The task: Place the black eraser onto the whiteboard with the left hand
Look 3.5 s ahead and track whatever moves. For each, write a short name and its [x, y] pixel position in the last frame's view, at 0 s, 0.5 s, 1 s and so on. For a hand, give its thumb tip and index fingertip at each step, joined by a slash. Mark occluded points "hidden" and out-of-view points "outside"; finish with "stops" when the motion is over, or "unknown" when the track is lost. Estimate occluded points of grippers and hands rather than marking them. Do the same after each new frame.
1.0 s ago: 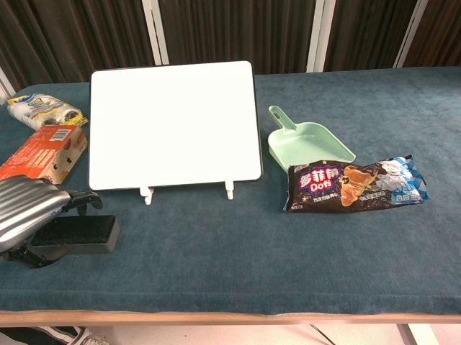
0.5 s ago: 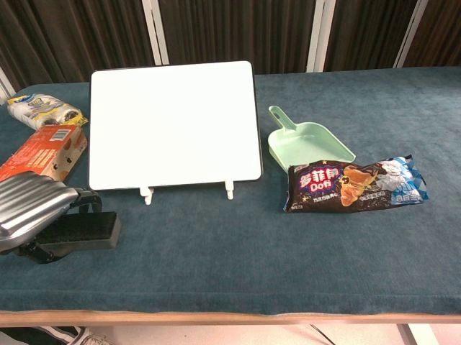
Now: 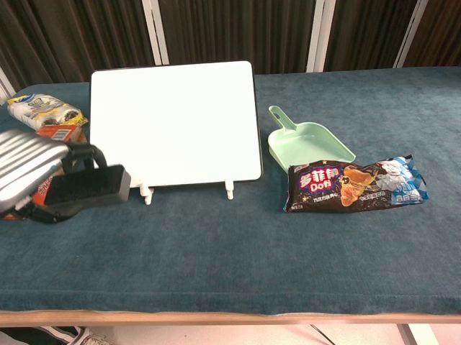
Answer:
black eraser: [87, 188] [108, 88] [134, 86] [141, 94] [139, 103] [138, 106] stops
left robot hand: [78, 209]/[103, 168] [99, 116]/[115, 65] [131, 105]/[143, 67] [139, 110]/[152, 76] [139, 118]/[152, 79] [140, 123]/[153, 73] [140, 127]/[158, 52] outside

